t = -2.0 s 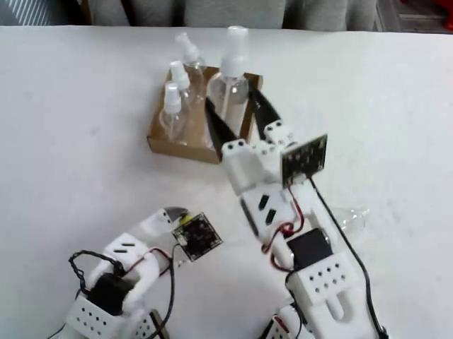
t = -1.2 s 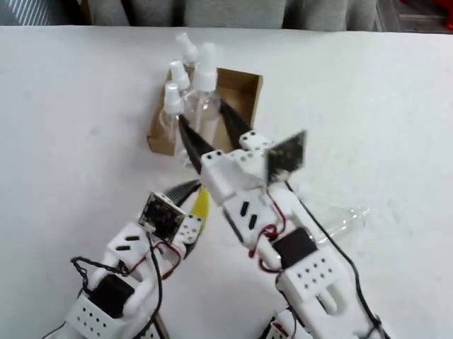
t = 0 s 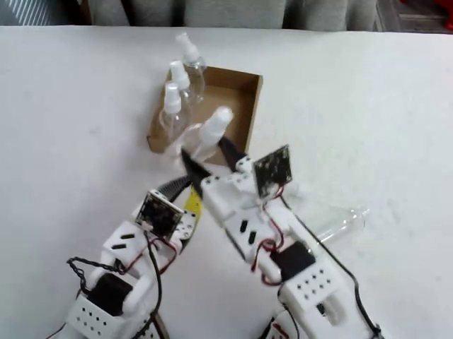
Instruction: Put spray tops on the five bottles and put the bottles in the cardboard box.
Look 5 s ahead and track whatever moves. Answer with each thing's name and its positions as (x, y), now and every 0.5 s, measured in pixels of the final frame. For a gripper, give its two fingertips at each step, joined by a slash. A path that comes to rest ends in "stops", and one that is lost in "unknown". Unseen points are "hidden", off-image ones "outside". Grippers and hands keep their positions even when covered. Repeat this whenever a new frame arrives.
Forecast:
clear bottle with spray top: (197, 137) (212, 112) (227, 88) (239, 68) (242, 67) (241, 71) (238, 71) (239, 70) (243, 69) (246, 66) (246, 66)
left gripper: (192, 177)/(196, 181) (176, 176)/(180, 179) (160, 175)/(164, 178) (147, 174)/(151, 177) stops
right gripper: (182, 148)/(218, 136) (197, 120)/(230, 110) (212, 91)/(242, 85) (224, 68)/(252, 64) (227, 68)/(254, 64) (228, 73)/(255, 69) (226, 73)/(252, 69) (226, 73)/(254, 69) (226, 73)/(262, 65) (229, 74)/(272, 61) (229, 77)/(271, 61)

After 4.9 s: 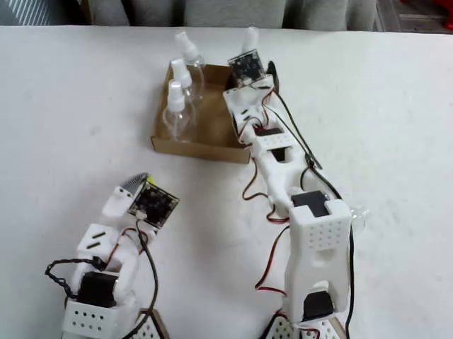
clear plastic bottle: (330, 229) (330, 229) (330, 229) (330, 229) (330, 229) (330, 229) (330, 229) (330, 229) (330, 229) (330, 234) (307, 232)
right gripper: (229, 76)/(271, 61) (228, 80)/(269, 63) (230, 88)/(277, 68) (232, 89)/(283, 68) (246, 100)/(300, 72) (282, 133)/(331, 111) (327, 174)/(363, 169) (361, 209)/(387, 219) (348, 206)/(370, 222) (337, 215)/(353, 238) (307, 214)/(328, 226)

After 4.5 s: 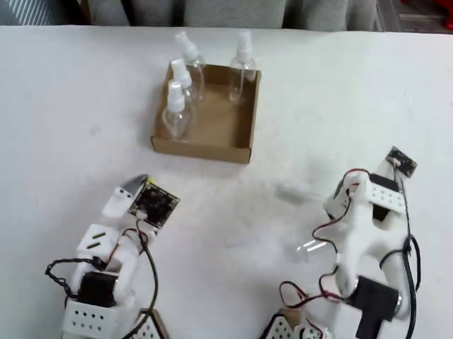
clear plastic bottle: (330, 234) (307, 232) (285, 230) (273, 227) stops
left gripper: (147, 175)/(151, 177) (148, 177)/(151, 180) (148, 179)/(152, 182) (148, 181)/(152, 184) (157, 171)/(162, 173) (190, 172)/(195, 175) (257, 191)/(262, 195) (261, 184)/(266, 188) (223, 160)/(228, 164) (207, 151)/(212, 155) (207, 152)/(212, 156)
right gripper: (337, 215)/(353, 238) (307, 214)/(328, 226) (277, 214)/(302, 215) (257, 213)/(290, 203) (304, 202)/(334, 202) (332, 196)/(360, 201) (332, 196)/(360, 201) (316, 196)/(344, 199) (289, 196)/(317, 195) (284, 193)/(307, 196) (292, 188)/(308, 199)

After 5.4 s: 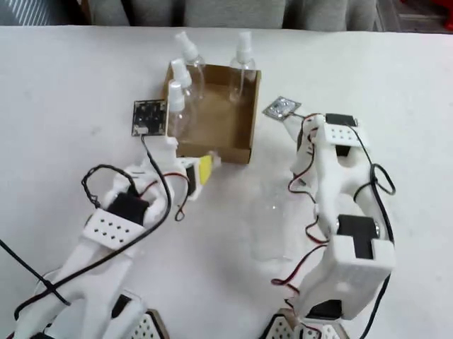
white spray top: (300, 195) (298, 196) (297, 196) hidden hidden hidden hidden (222, 234) (222, 234) (221, 234) (218, 233)
left gripper: (207, 153)/(212, 157) (207, 153)/(212, 157) (203, 153)/(208, 156) (194, 152)/(199, 155) (185, 151)/(190, 154) (187, 170)/(192, 173) (192, 194)/(197, 197) (196, 218)/(202, 221) (208, 223)/(217, 226) (209, 220)/(226, 223) (207, 219)/(225, 221)
right gripper: (298, 184)/(309, 202) (290, 188)/(302, 193) (283, 190)/(296, 187) (280, 187)/(293, 184) (276, 184)/(291, 181) (270, 186)/(287, 181) (263, 189)/(283, 182) (256, 191)/(280, 184) (255, 192)/(279, 184) (253, 194)/(278, 186) (252, 198)/(278, 189)

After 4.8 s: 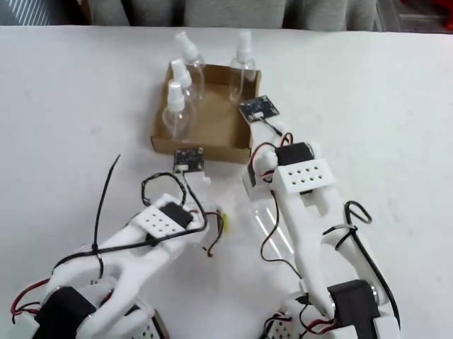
clear plastic bottle: (269, 227) (269, 227) (269, 227) (269, 227) (267, 225) (265, 223) (283, 213) (302, 202) (311, 180) (320, 136) (316, 135)
white spray top: (220, 234) (214, 232) (209, 230) (203, 227) (203, 227) (203, 227) (201, 226) (199, 225) (198, 225) (198, 225) (197, 214)
left gripper: (208, 221)/(227, 223) (205, 217)/(222, 218) (202, 212)/(217, 213) (199, 208)/(212, 208) (199, 208)/(212, 208) (199, 208)/(212, 208) (197, 206)/(211, 207) (195, 205)/(209, 205) (194, 204)/(208, 205) (194, 204)/(208, 205) (192, 197)/(207, 198)
right gripper: (253, 194)/(278, 186) (251, 205)/(277, 194) (249, 216)/(277, 201) (246, 227)/(276, 209) (246, 227)/(274, 210) (245, 227)/(271, 210) (267, 206)/(294, 197) (289, 184)/(317, 183) (301, 152)/(333, 153) (301, 114)/(339, 113) (296, 112)/(333, 110)

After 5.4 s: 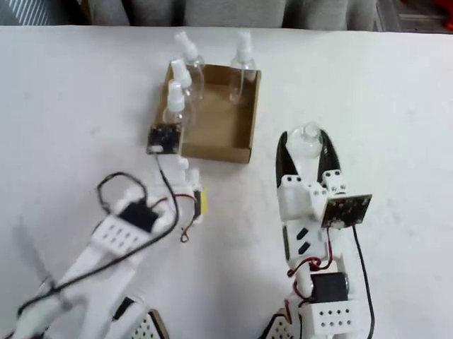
clear plastic bottle: (306, 153) (286, 159) (275, 163) (269, 165) (269, 165) (269, 165) (269, 165) (268, 165) stops
white spray top: (196, 201) (206, 100) (228, 30) (256, 29) (247, 50) (251, 66) (253, 86) (266, 110) (266, 121) (266, 131) (266, 139)
left gripper: (190, 189)/(205, 190) (191, 96)/(217, 98) (209, 17)/(242, 20) (240, 15)/(269, 18) (233, 42)/(260, 46) (237, 59)/(263, 64) (242, 81)/(265, 85) (256, 107)/(276, 113) (254, 117)/(285, 132) (252, 127)/(295, 152) (251, 135)/(302, 167)
right gripper: (285, 131)/(322, 129) (265, 141)/(301, 136) (252, 148)/(287, 140) (246, 150)/(280, 143) stops

